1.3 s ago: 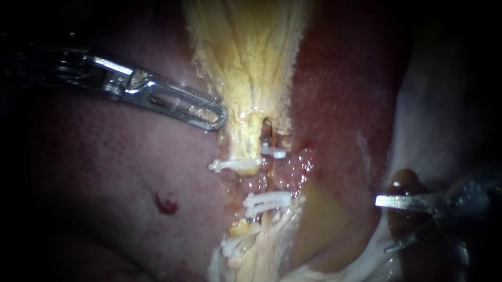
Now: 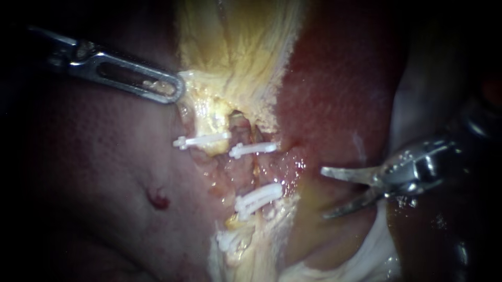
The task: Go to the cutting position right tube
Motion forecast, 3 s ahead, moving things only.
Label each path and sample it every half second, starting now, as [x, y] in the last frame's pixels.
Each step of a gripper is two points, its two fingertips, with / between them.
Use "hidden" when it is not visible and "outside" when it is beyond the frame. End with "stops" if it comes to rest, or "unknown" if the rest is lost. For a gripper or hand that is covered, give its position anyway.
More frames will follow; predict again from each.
right gripper: [322, 171]/[322, 216] [280, 169]/[275, 210] [258, 170]/[255, 209] [239, 171]/[242, 210] [223, 171]/[231, 209] [211, 169]/[220, 206] [205, 179]/[217, 216]

